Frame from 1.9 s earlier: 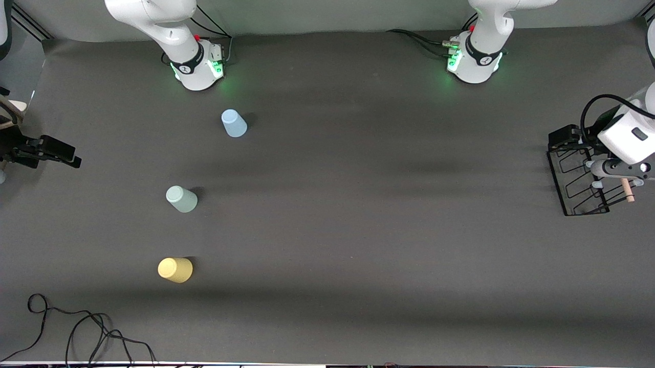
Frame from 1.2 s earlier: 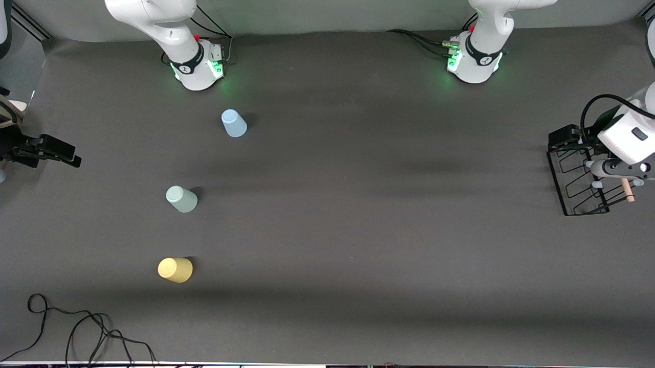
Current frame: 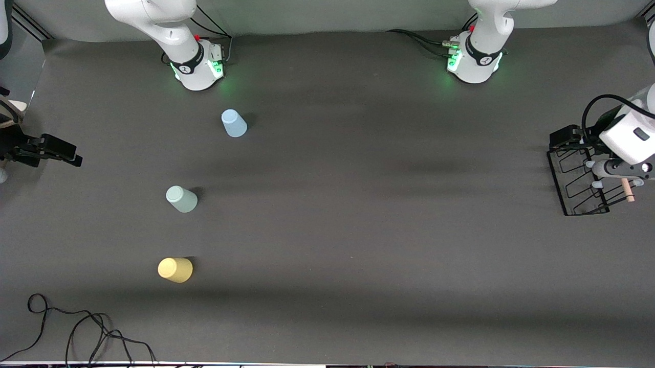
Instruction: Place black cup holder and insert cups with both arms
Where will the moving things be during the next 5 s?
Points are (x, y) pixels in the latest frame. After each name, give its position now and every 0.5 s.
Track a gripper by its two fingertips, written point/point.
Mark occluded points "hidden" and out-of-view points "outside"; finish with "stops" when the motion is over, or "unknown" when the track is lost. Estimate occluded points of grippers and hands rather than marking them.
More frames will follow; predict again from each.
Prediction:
black wire cup holder with wooden handle: (592, 174) (592, 174) (592, 174) (592, 174) (592, 174) (582, 175) (525, 177) (440, 180) (380, 180) (326, 181) (320, 180)
robot's left gripper: (553, 149)/(595, 151) (603, 146)/(646, 150) (625, 163)/outside (606, 169)/(638, 172) (606, 167)/(624, 170) (608, 168)/(614, 168) (552, 176)/(557, 177) (450, 176)/(456, 176) (367, 167)/(372, 166) (319, 168)/(324, 168) (304, 167)/(318, 166)

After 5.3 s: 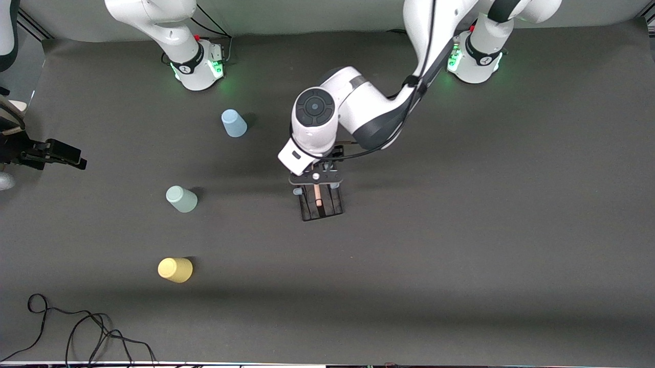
pale green cup: (181, 198) (181, 198) (181, 198) (181, 198) (181, 198) (181, 198) (169, 199) (158, 200) (146, 200) (178, 176) (246, 143)
robot's left gripper: (300, 163)/(328, 162) (374, 141)/(414, 136) (519, 111)/(566, 112) (590, 147)/(635, 149) (557, 144)/(599, 148) (538, 142)/(581, 147) stops
robot's right gripper: (45, 166)/(84, 166) (49, 159)/(86, 162) (84, 149)/(119, 149) (125, 170)/(155, 169) (150, 196)/(177, 194) (157, 200)/(183, 197) (162, 198)/(186, 195) (163, 197)/(182, 195) (131, 196)/(151, 197) (153, 169)/(173, 180) (239, 131)/(253, 148)

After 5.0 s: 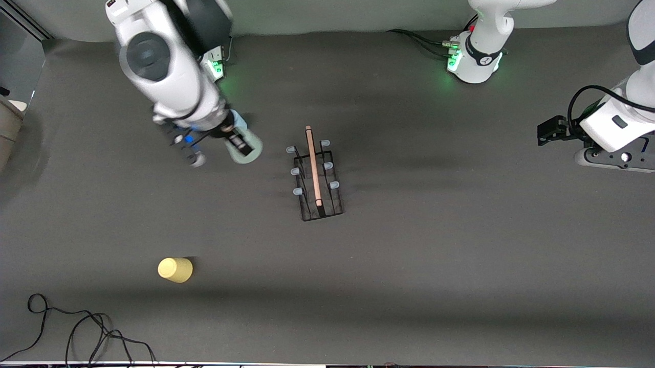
pale green cup: (243, 144) (281, 137) (289, 145) (291, 151) (293, 158) stops
robot's right gripper: (234, 133)/(249, 149) (271, 126)/(284, 142) (281, 133)/(293, 148) (282, 139)/(294, 154) (283, 141)/(298, 159) (242, 130)/(266, 153) (134, 184)/(167, 194) (97, 237)/(134, 238) (124, 259)/(155, 259) (142, 272)/(172, 272) (152, 270)/(179, 270)

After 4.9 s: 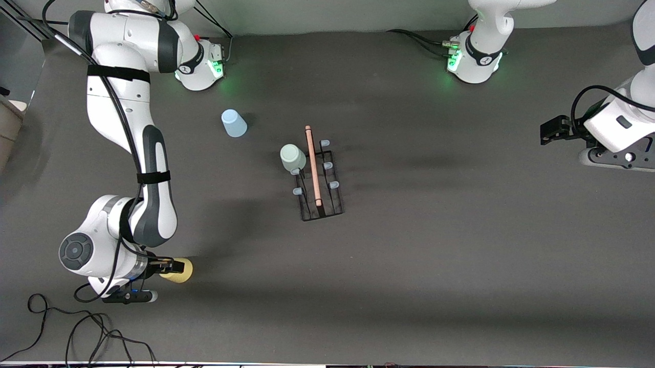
yellow cup: (175, 269) (167, 268) (171, 242) (219, 205) (260, 200) (299, 195) stops
robot's right gripper: (151, 270)/(179, 270) (154, 275)/(174, 274) (135, 242)/(157, 246) (221, 186)/(239, 200) (278, 171)/(294, 187) (287, 185)/(301, 200) (284, 186)/(298, 201) (284, 189)/(297, 204) (284, 185)/(302, 206) (256, 151)/(281, 176) (179, 127)/(213, 141)

